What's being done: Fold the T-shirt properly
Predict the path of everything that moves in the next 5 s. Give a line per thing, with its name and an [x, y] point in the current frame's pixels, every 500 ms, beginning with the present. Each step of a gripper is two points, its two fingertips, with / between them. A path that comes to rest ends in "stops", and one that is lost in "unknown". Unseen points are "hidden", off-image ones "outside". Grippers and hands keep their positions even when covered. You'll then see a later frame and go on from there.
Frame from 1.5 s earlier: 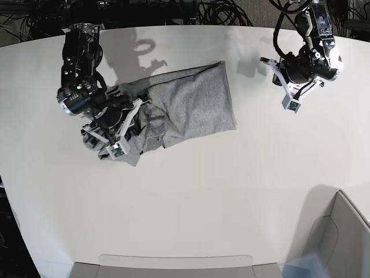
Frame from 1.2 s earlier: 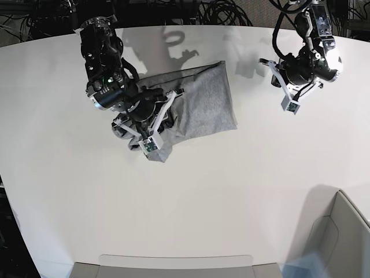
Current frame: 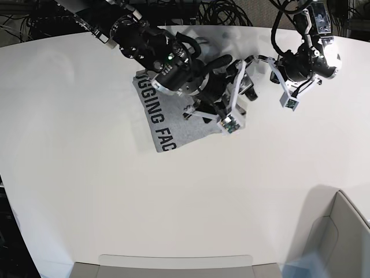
gray T-shirt with black lettering: [191, 104] [192, 100] [196, 100] [203, 103] [206, 101] [211, 103] [234, 112] [304, 131] [304, 126] stops
robot's left gripper: [269, 75]/[269, 75] [227, 75]/[226, 75] [182, 57]/[182, 57] [240, 109]/[240, 109] [230, 134]/[229, 134] [183, 94]/[183, 94] [213, 92]/[213, 92] [289, 112]/[289, 112] [304, 139]/[304, 139] [326, 107]/[326, 107] [320, 52]/[319, 52]
robot's right gripper: [245, 105]/[227, 116] [156, 136]/[139, 142] [151, 141]/[151, 141] [169, 78]/[169, 78] [123, 115]/[123, 115] [95, 95]/[95, 95] [97, 89]/[96, 89] [101, 89]/[101, 89] [104, 106]/[104, 106] [110, 85]/[109, 85] [97, 49]/[97, 49]

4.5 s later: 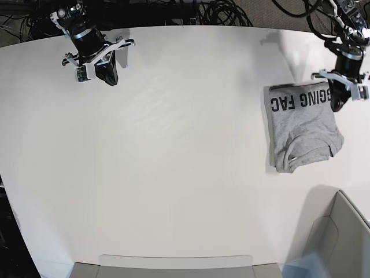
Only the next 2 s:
robot's left gripper: [326, 107]/[326, 107] [320, 52]/[319, 52] [323, 12]/[322, 12] outside outside
robot's right gripper: [110, 85]/[109, 85] [97, 49]/[97, 49] [97, 1]/[97, 1] [100, 2]/[99, 2] [89, 16]/[89, 16]

